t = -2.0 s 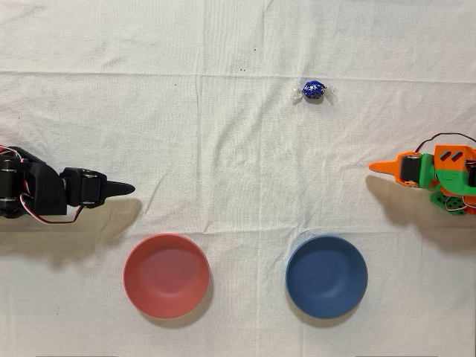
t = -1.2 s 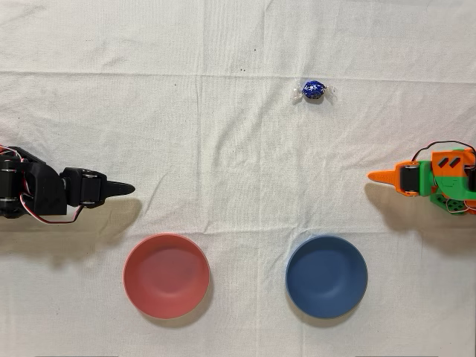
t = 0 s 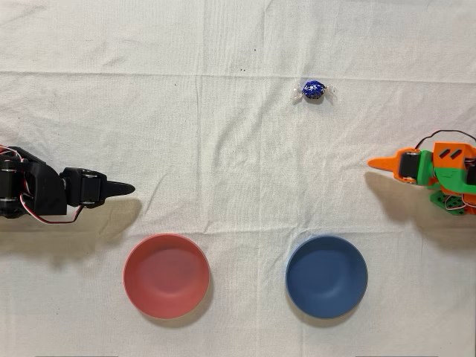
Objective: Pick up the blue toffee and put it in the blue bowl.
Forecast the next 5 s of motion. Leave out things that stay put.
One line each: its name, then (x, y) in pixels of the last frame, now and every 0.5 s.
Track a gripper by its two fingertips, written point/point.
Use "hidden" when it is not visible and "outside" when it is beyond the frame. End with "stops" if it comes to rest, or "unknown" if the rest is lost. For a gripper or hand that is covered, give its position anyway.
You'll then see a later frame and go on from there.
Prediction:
blue wrapped toffee: (314, 90) (314, 90) (314, 90) (314, 90) (313, 90) (310, 90) (308, 89) (306, 90) (306, 91) (316, 98) (332, 130)
gripper: (360, 161)/(360, 161) (358, 133)/(358, 133) (340, 99)/(341, 100) (331, 80)/(341, 89) (320, 79)/(337, 94) (308, 76)/(325, 91) (303, 76)/(320, 91) (296, 84)/(314, 98) (293, 83)/(302, 90) (301, 87)/(309, 92) (319, 118)/(327, 119)

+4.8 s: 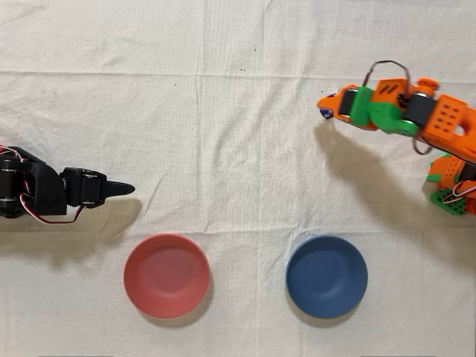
blue wrapped toffee: (328, 108) (337, 162) (328, 256) (314, 266) (300, 276) stops
gripper: (312, 102)/(321, 105) (321, 168)/(328, 166) (316, 270)/(322, 262) (316, 296)/(321, 287) (313, 288)/(325, 272) (317, 273)/(329, 258) (333, 213)/(333, 213) (361, 163)/(361, 163) (367, 158)/(367, 158) (359, 160)/(359, 160) (359, 169)/(359, 169)

